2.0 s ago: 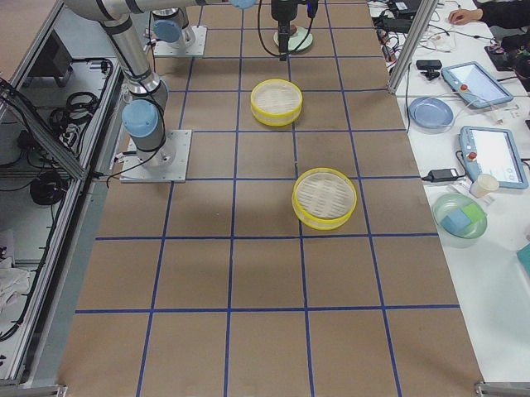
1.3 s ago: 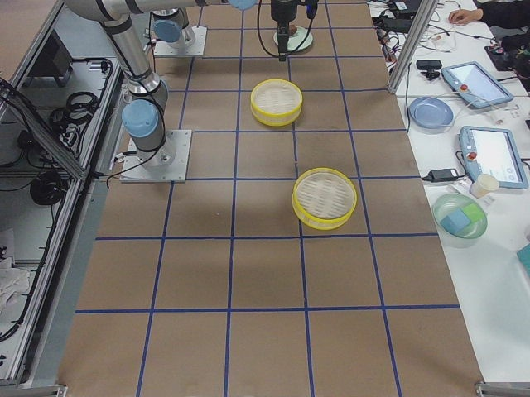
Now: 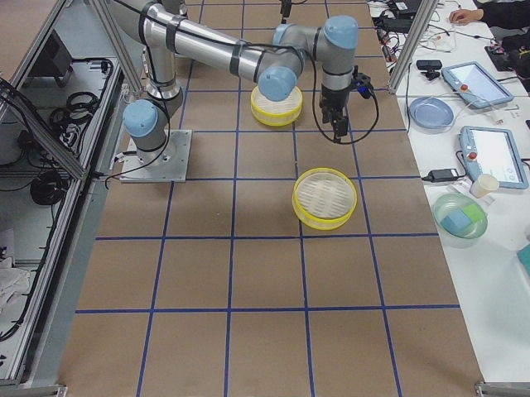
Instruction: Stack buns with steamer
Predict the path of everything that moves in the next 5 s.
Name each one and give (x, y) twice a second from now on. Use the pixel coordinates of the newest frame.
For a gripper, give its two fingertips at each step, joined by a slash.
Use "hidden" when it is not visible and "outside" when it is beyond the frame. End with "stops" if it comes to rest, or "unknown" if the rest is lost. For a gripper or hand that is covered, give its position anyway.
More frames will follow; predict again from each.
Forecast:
yellow steamer basket: (324, 198) (324, 198) (324, 198) (319, 187) (310, 166) (300, 145) (288, 105) (282, 95) (279, 90) (281, 92) (282, 99)
robot's left gripper: (283, 16)/(284, 25) (285, 30)/(286, 39) (287, 35)/(289, 44) (287, 35)/(288, 43) (286, 37)/(287, 44) (286, 41)/(286, 43) (290, 34)/(290, 35) (286, 37)/(286, 38) (281, 47)/(281, 47) stops
robot's right gripper: (327, 124)/(337, 142) (325, 181)/(337, 202) (318, 210)/(327, 230) (318, 223)/(321, 229) (319, 216)/(320, 218) (310, 178)/(311, 180) (291, 121)/(291, 123) (285, 100)/(285, 101) (280, 104)/(280, 106) (281, 104)/(282, 106) (293, 127)/(294, 128)

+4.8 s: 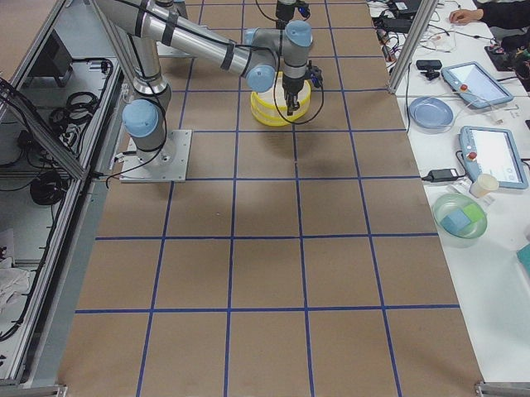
yellow steamer basket: (282, 93) (283, 104) (285, 115) (284, 114) (284, 113) (283, 109) (281, 93) (279, 87) (278, 89) stops
robot's left gripper: (280, 48)/(281, 49) (281, 57)/(282, 57) (285, 73)/(286, 74) (282, 85)/(286, 88) (280, 81)/(288, 88) (285, 71)/(293, 78) (295, 37)/(300, 45) (299, 16)/(301, 24) (297, 13)/(300, 22) (295, 23)/(298, 32) (294, 26)/(296, 34)
robot's right gripper: (288, 112)/(289, 113) (294, 133)/(295, 134) (293, 134)/(294, 135) (293, 134)/(294, 135) (293, 133)/(293, 135) (291, 130)/(291, 132) (286, 110)/(286, 112) (284, 102)/(284, 104) (283, 105)/(284, 106) (282, 108)/(283, 110) (282, 110)/(283, 111)

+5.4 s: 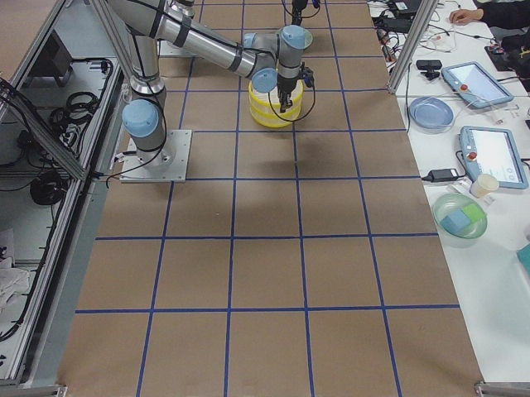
brown bun: hidden hidden hidden hidden hidden (276, 54) (276, 67) (277, 75) (279, 78) stops
robot's left gripper: (293, 28)/(295, 34) (292, 32)/(293, 33) (294, 26)/(295, 27) (292, 17)/(292, 18) (285, 27)/(286, 29) (282, 51)/(283, 52) (282, 65)/(283, 66) (282, 70)/(283, 72) (279, 64)/(286, 72) (287, 39)/(291, 51) (290, 12)/(293, 24)
robot's right gripper: (282, 111)/(282, 112) (283, 108)/(285, 113) (287, 72)/(293, 87) (282, 39)/(286, 55) (284, 35)/(284, 51) stops

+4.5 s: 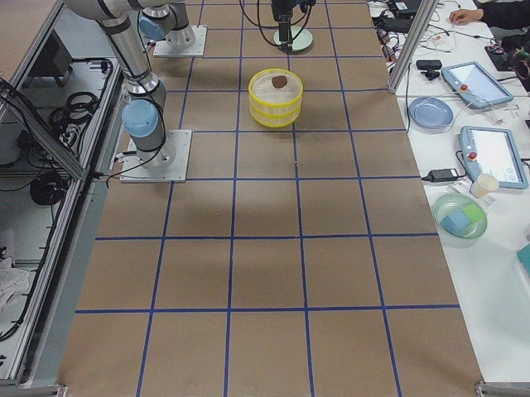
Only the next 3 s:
robot's left gripper: (287, 41)/(291, 52) (290, 14)/(293, 25) outside/(290, 4) outside outside outside outside

